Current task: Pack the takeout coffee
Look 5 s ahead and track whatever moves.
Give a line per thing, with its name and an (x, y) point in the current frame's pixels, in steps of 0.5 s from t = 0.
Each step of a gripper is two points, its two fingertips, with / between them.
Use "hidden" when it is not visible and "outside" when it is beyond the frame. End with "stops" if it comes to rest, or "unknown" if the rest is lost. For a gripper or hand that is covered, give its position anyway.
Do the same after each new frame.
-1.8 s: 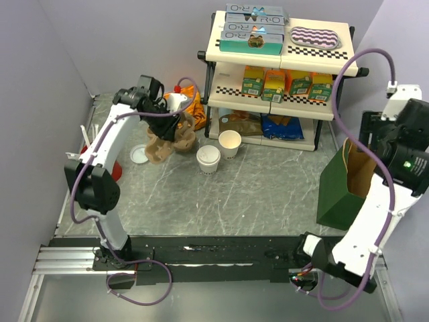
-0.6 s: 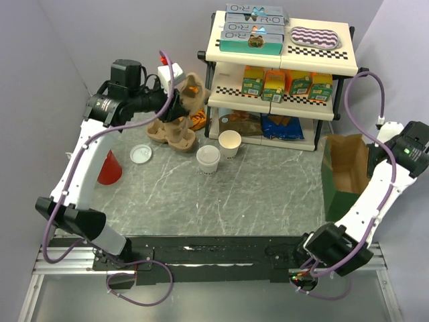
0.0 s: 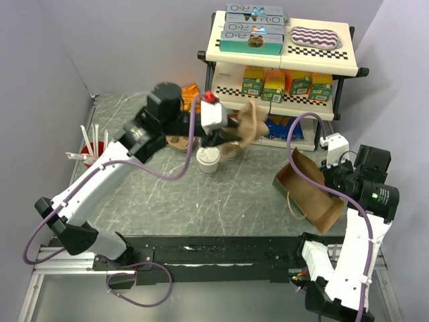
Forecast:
brown pulp cup carrier: (243, 131) (263, 154) (283, 176) (284, 172) (289, 176) (292, 186) (293, 192) (292, 190) (290, 189) stops
green paper bag: (310, 191) (305, 188) (300, 185) (299, 184) (295, 181) (293, 177) (291, 180) (290, 185) (290, 188) stops
robot's left gripper: (240, 129)/(241, 138) (269, 152)/(268, 163) (279, 173)/(277, 184) (281, 166)/(279, 176) (288, 171)/(286, 181) (292, 183)/(288, 191) (293, 190)/(288, 197) (289, 181)/(286, 191) (287, 182)/(284, 191) (284, 188)/(280, 196) (286, 188)/(282, 194)
robot's right gripper: (326, 182)/(326, 182) (313, 178)/(313, 178) (311, 175)/(311, 175) (312, 174)/(312, 174) (310, 175)/(310, 175) (311, 174)/(311, 174) (307, 175)/(307, 175) (306, 178)/(306, 178) (304, 179)/(304, 179) stops

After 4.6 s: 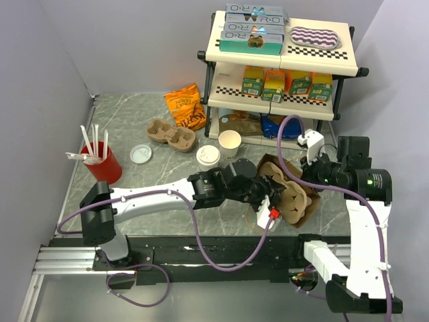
robot's left gripper: (283, 189)/(280, 196) (288, 187)/(284, 193) (288, 185)/(284, 192) (284, 187)/(280, 194) (286, 184)/(282, 191) (277, 183)/(274, 190) (282, 183)/(278, 190) (282, 184)/(278, 191) (280, 184)/(276, 190) (280, 183)/(276, 189) (279, 177)/(276, 183)

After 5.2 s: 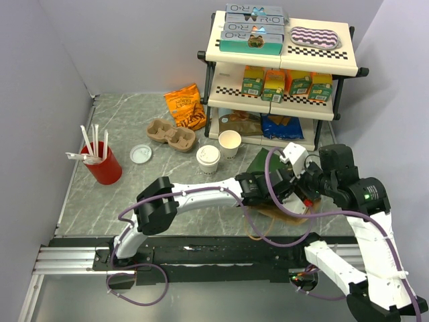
green paper bag: (282, 187) (278, 187) (276, 187) (275, 185) (274, 184) (275, 181) (276, 178) (276, 179) (273, 186) (265, 195) (261, 195)
robot's left gripper: (278, 177)/(275, 183) (274, 176)/(271, 183) (271, 177)/(269, 183) (270, 175)/(268, 181) (267, 171)/(264, 177) (268, 167)/(266, 173) (269, 162)/(268, 168) (268, 165)/(266, 175) (267, 167)/(263, 189) (261, 176)/(257, 199) (262, 182)/(256, 204)
robot's right gripper: (298, 184)/(298, 184) (296, 182)/(298, 178) (299, 189)/(303, 183) (304, 188)/(304, 188) (301, 184)/(301, 184) (300, 183)/(300, 183) (301, 180)/(301, 180) (300, 178)/(300, 178) (295, 182)/(295, 182) (288, 190)/(288, 190) (286, 194)/(286, 194)

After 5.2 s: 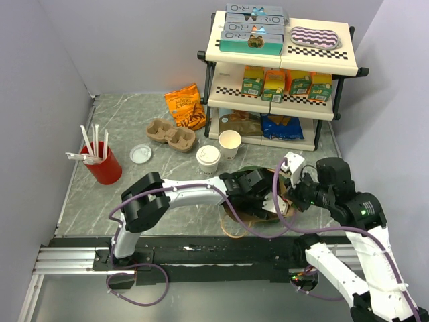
brown pulp cup carrier: hidden hidden hidden hidden hidden (274, 188) (268, 192) (265, 192) (265, 192) (271, 184) (274, 178)
green paper bag: (260, 195) (275, 190) (276, 187) (278, 187) (279, 187) (277, 190) (270, 196) (265, 199) (268, 195) (274, 188) (274, 176)
robot's left gripper: (260, 183)/(255, 205) (272, 175)/(266, 199) (287, 175)/(283, 203) (282, 168)/(280, 199) (246, 172)/(241, 203) (255, 190)/(245, 216) (250, 217)/(247, 222) (240, 231)/(237, 236) (250, 220)/(248, 225) (263, 195)/(260, 214) (267, 177)/(264, 206)
robot's right gripper: (286, 194)/(286, 194) (307, 185)/(307, 185) (308, 185)/(308, 185) (308, 184)/(308, 184) (310, 173)/(310, 173) (304, 178)/(304, 178) (297, 188)/(297, 188) (292, 192)/(292, 192) (296, 186)/(296, 186) (301, 176)/(301, 176) (300, 175)/(300, 175)

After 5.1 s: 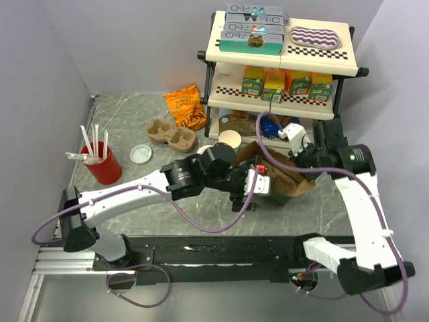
white lidded coffee cup: (208, 160) (208, 160) (208, 160) (208, 160) (208, 160) (208, 159) (207, 159) (209, 154) (215, 141) hidden hidden
robot's left gripper: (263, 177)/(261, 206) (211, 122)/(223, 148) (202, 138)/(215, 155) (207, 142)/(216, 159) (205, 147)/(214, 163) (203, 147)/(212, 162) (203, 147)/(212, 161) (200, 149)/(208, 163) (199, 135)/(207, 153) (234, 131)/(236, 160) (263, 160)/(259, 186)

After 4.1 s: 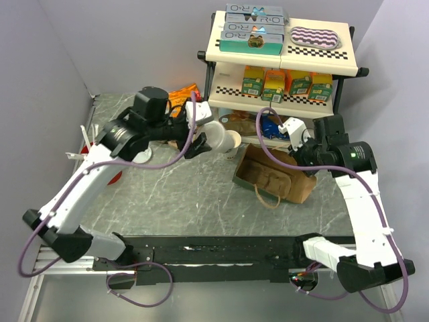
green paper bag: (274, 174) (276, 179) (278, 183) (278, 186) (276, 186) (273, 186) (270, 187) (269, 185) stops
robot's left gripper: (205, 127)/(212, 148) (240, 140)/(241, 169) (268, 164)/(264, 190) (272, 166)/(269, 190) (263, 168)/(261, 191) (260, 170)/(257, 192) (261, 166)/(258, 187) (255, 165)/(254, 185) (255, 168)/(254, 189) (252, 165)/(249, 186) (249, 166)/(246, 186)
robot's right gripper: (300, 166)/(300, 166) (302, 169)/(302, 169) (304, 171)/(304, 171) (303, 175)/(303, 175) (303, 176)/(303, 176) (300, 177)/(300, 177) (298, 178)/(298, 178) stops

